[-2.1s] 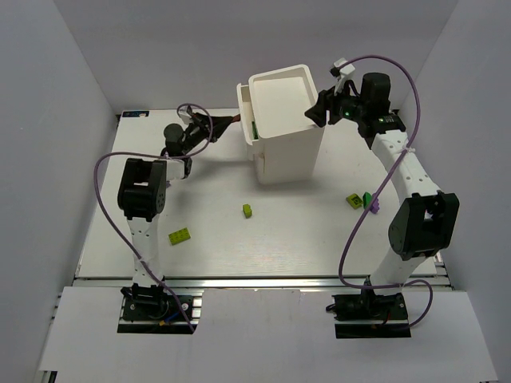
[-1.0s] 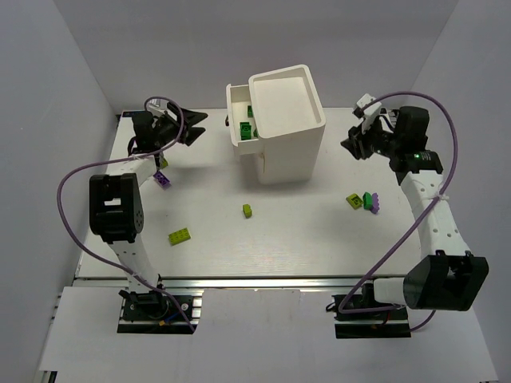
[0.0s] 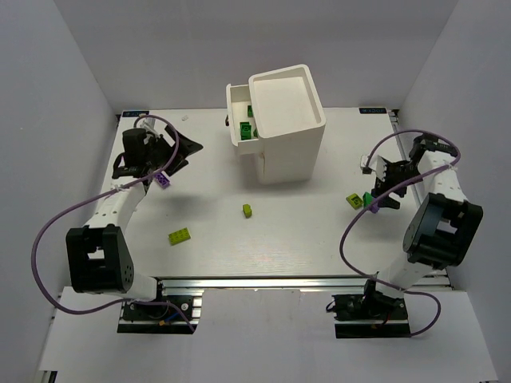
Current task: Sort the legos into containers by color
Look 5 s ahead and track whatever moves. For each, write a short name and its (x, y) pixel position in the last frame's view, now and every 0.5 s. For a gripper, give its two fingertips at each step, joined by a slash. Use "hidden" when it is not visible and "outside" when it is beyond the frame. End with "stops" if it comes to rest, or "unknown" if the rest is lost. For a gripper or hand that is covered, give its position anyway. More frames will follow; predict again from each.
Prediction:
dark green lego brick: (367, 200) (367, 201) (366, 201) (366, 200) (352, 193) (292, 178) (256, 175) (252, 172) (252, 172) (233, 142) (236, 117)
purple lego brick: (374, 203) hidden hidden hidden (360, 196) (300, 181) (263, 179) (258, 176) (258, 176) (267, 181) (271, 186)
lime green lego brick: (354, 201) (354, 201) (354, 201) (353, 201) (347, 201) stops
robot's left gripper: (188, 161)/(200, 146) (185, 159)/(198, 147) (187, 160)/(199, 148) (189, 146)/(200, 136) (202, 147)/(211, 139) (234, 161)/(242, 154) (245, 171)/(256, 165) (248, 176)/(256, 171) (250, 173)/(254, 170) (232, 146)/(236, 143) (234, 118)/(239, 115)
robot's right gripper: (378, 206)/(381, 184) (372, 212)/(371, 190) (373, 213)/(372, 192) (373, 214)/(372, 197) (364, 203)/(364, 185) (296, 191)/(293, 171) (259, 188)/(258, 168) (256, 186)/(255, 166) (257, 185)/(257, 165) (266, 189)/(266, 169) (270, 194)/(270, 174)

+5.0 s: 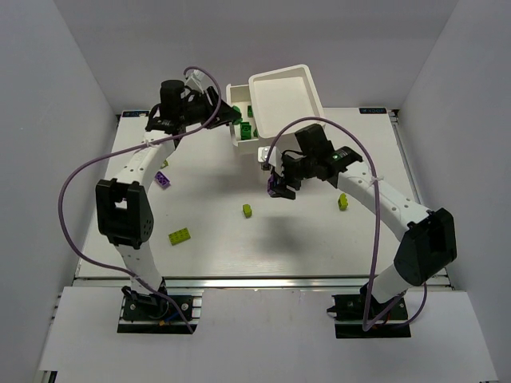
dark green lego brick: (236, 115) (248, 125) (250, 126) (250, 126) (251, 126) (252, 126) (252, 126) (252, 126) hidden hidden hidden
purple lego brick: (271, 186) (276, 191) (280, 203) (287, 208) stops
robot's left gripper: (234, 118)/(240, 114) (234, 108)/(237, 106) (210, 129)/(216, 125) (224, 131)/(228, 127) (230, 130)/(234, 126) (228, 133)/(235, 126) (225, 119)/(232, 114) (224, 122)/(231, 118) (215, 139)/(224, 135) (209, 148)/(219, 143) (205, 152)/(216, 147)
robot's right gripper: (271, 195)/(271, 175) (274, 198)/(274, 179) (285, 217)/(285, 200) (284, 214)/(285, 192) (295, 153)/(312, 132) (297, 126)/(305, 117) (271, 115)/(274, 109) (249, 119)/(250, 115) (244, 132)/(244, 128) (246, 131)/(246, 130) (247, 138)/(247, 137)

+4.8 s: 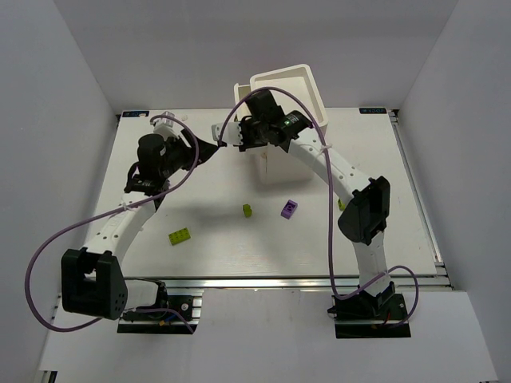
white drawer with brown knob: (267, 112) (266, 112) (261, 114) (257, 115) (255, 116) (256, 116) (260, 115) (266, 114) (283, 112) stops
dark green lego brick: hidden hidden hidden hidden (236, 130) (236, 129) (242, 130) (250, 131) hidden hidden hidden
robot's left gripper: (206, 151)/(216, 146) (203, 153)/(214, 148) (202, 157)/(213, 152) (202, 157)/(213, 152) (202, 157)/(213, 152) (211, 149)/(215, 147) (224, 138)/(227, 136) (236, 135)/(239, 133) (248, 123)/(250, 120) (238, 133)/(244, 126) (228, 128)/(232, 121)
robot's right gripper: (247, 137)/(247, 136) (244, 138)/(244, 137) (236, 140)/(236, 139) (227, 138)/(227, 134) (234, 126)/(235, 122) (233, 96)/(235, 91) (323, 71)/(323, 71) (326, 106)/(326, 106) (313, 117)/(314, 116) (313, 118)/(323, 114) (313, 127)/(326, 122)

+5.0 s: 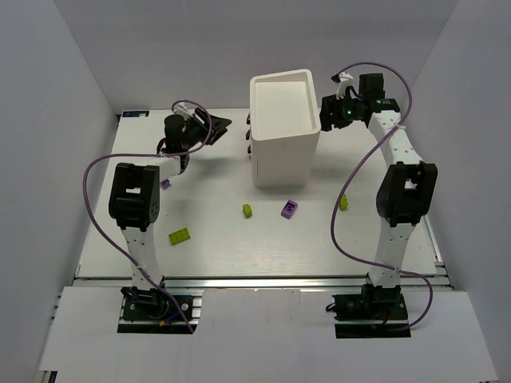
white drawer with brown knob: (279, 132) (278, 132) (277, 132) (277, 132) (277, 132) (275, 133) (253, 135) stops
robot's left gripper: (227, 129)/(231, 122) (235, 142)/(240, 141) (237, 129)/(244, 135) (243, 134)/(250, 141) (248, 133)/(249, 135) (246, 136)/(246, 136) (223, 139)/(223, 139) (207, 136)/(219, 139) (180, 120)/(194, 118) (148, 147)/(168, 137) (142, 175)/(163, 162)
robot's right gripper: (313, 127)/(326, 122) (313, 127)/(324, 122) (313, 128)/(325, 122) (314, 125)/(325, 119) (314, 126)/(325, 119) (314, 126)/(325, 119) (313, 128)/(325, 122) (321, 137)/(336, 130) (326, 198)/(324, 176) (304, 214)/(290, 194) (299, 214)/(284, 201)

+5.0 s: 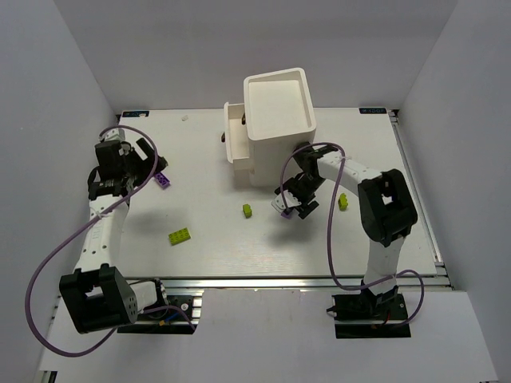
purple lego brick: (289, 209) (289, 215) (252, 175) (217, 136) hidden hidden hidden hidden hidden hidden hidden
robot's left gripper: (143, 175)/(163, 161) (142, 180)/(162, 166) (144, 191)/(160, 177) (144, 187)/(159, 174) (143, 189)/(158, 175) (142, 192)/(157, 178) (143, 192)/(158, 178) (142, 192)/(157, 178) (143, 195)/(158, 181) (147, 185)/(161, 171) (158, 182)/(167, 174)
robot's right gripper: (299, 214)/(284, 200) (294, 218)/(287, 213) (258, 181)/(253, 172) (217, 138)/(219, 128) (224, 129)/(228, 121) (230, 127)/(233, 118) (232, 136)/(232, 126) (232, 139)/(232, 127) (224, 141)/(227, 118) (227, 143)/(231, 118) (237, 144)/(242, 120)

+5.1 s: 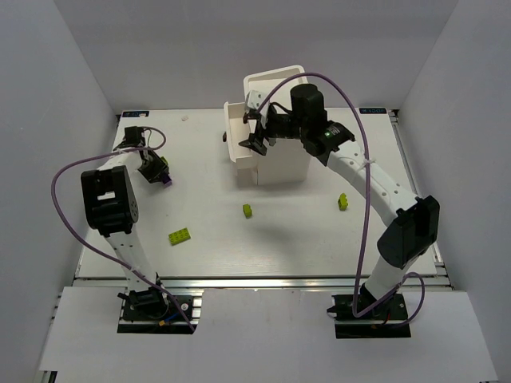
white drawer with brown knob: (253, 132) (253, 132) (253, 132) (253, 132) (254, 133) (257, 138) (263, 141) (263, 142) (273, 135) stops
purple lego brick: hidden (251, 146) (251, 146) (251, 146) (251, 146) (257, 149) (263, 153) (262, 154) hidden hidden hidden
purple lego brick: (164, 178) (187, 148) (227, 129) (238, 142) (240, 143) (243, 146) (249, 151) (249, 153) hidden hidden hidden
robot's left gripper: (161, 179)/(167, 174) (185, 145)/(191, 141) (233, 115)/(238, 113) (233, 119)/(238, 117) (202, 126)/(205, 124) (222, 143)/(225, 140) (227, 138)/(229, 135) (226, 143)/(229, 140) (237, 133)/(239, 131) (242, 129)/(245, 126) (238, 115)/(240, 112)
robot's right gripper: (239, 143)/(244, 118) (262, 114)/(262, 114) (285, 105)/(288, 103) (306, 89)/(316, 83) (301, 89)/(318, 84) (306, 96)/(310, 95) (310, 95)/(314, 94) (307, 95)/(311, 94) (303, 95)/(307, 95) (303, 95)/(307, 95) (293, 93)/(306, 97)

